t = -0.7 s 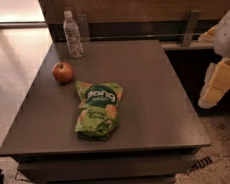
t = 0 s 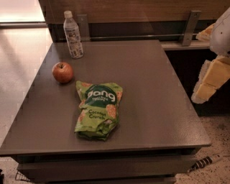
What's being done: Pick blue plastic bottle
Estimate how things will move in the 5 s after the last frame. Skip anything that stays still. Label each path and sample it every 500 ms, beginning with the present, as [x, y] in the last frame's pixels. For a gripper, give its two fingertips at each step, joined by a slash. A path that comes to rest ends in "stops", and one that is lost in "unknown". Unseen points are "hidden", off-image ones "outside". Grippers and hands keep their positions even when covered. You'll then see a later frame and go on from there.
robot gripper: [196, 99]/[197, 37] [169, 82]/[182, 29] [143, 65]/[167, 22] [124, 52]/[155, 15] [119, 47]/[150, 11] [112, 42]/[143, 7] [100, 34]/[129, 5] [87, 27]/[115, 2] [77, 28]/[105, 6] [69, 33]/[96, 13] [59, 37]/[87, 18]

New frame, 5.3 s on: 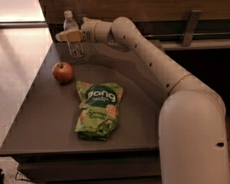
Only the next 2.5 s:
clear plastic bottle: [73, 37] [73, 36] [74, 35] [74, 33] [73, 32] [73, 31]
robot gripper: [57, 37]/[84, 19] [59, 36]/[80, 22] [61, 32]/[68, 26] [61, 30]/[68, 24] [62, 28]/[68, 22] [62, 26]/[68, 21]

